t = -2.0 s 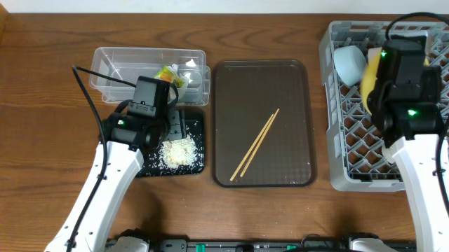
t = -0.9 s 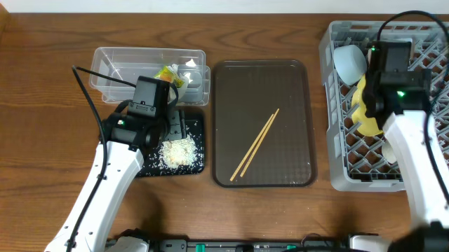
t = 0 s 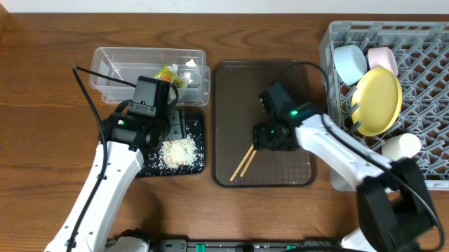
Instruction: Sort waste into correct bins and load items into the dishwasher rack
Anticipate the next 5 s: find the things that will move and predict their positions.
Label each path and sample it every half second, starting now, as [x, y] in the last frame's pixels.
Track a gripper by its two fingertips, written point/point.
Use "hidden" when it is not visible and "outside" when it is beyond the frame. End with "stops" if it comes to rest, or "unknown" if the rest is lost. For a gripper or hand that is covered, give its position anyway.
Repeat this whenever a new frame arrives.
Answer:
wooden chopstick: [260, 143] [260, 143] [266, 143] [298, 136] [330, 129] [361, 122] [358, 138] stops
wooden chopstick: [252, 148] [252, 148] [252, 148] [252, 148] [252, 148] [252, 148] [252, 148] [252, 148] [264, 138] [294, 113] [359, 119]
right gripper: [257, 138]/[276, 143] [257, 139]/[268, 143] [264, 139]/[269, 141] [295, 130]/[301, 131] [327, 121]/[333, 122] [358, 112]/[365, 113] [307, 110]/[330, 114] [259, 128]/[274, 131] [263, 130]/[271, 133] [291, 107]/[297, 108] [359, 107]/[367, 109]

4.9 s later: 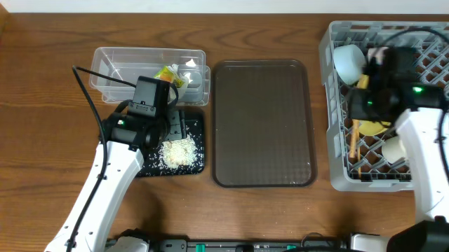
wooden chopstick: [358, 115] [366, 134] [358, 137] stops
left gripper: [178, 112]/[149, 109] [178, 112]/[149, 109] [179, 112]/[149, 109] [176, 129]/[140, 127] [173, 146]/[131, 144] [173, 149]/[129, 148] stops
right gripper: [356, 107]/[362, 108] [370, 109]/[389, 112] [355, 106]/[376, 111] [350, 123]/[380, 127] [345, 139]/[384, 142] [340, 167]/[380, 165] [346, 165]/[386, 166] [340, 157]/[379, 158] [331, 150]/[368, 150] [325, 146]/[362, 146] [325, 146]/[362, 146]

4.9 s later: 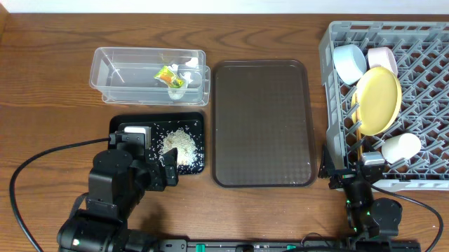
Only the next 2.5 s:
left gripper: [173, 149]/[129, 148] [160, 146]/[118, 147] [163, 143]/[123, 146] stops

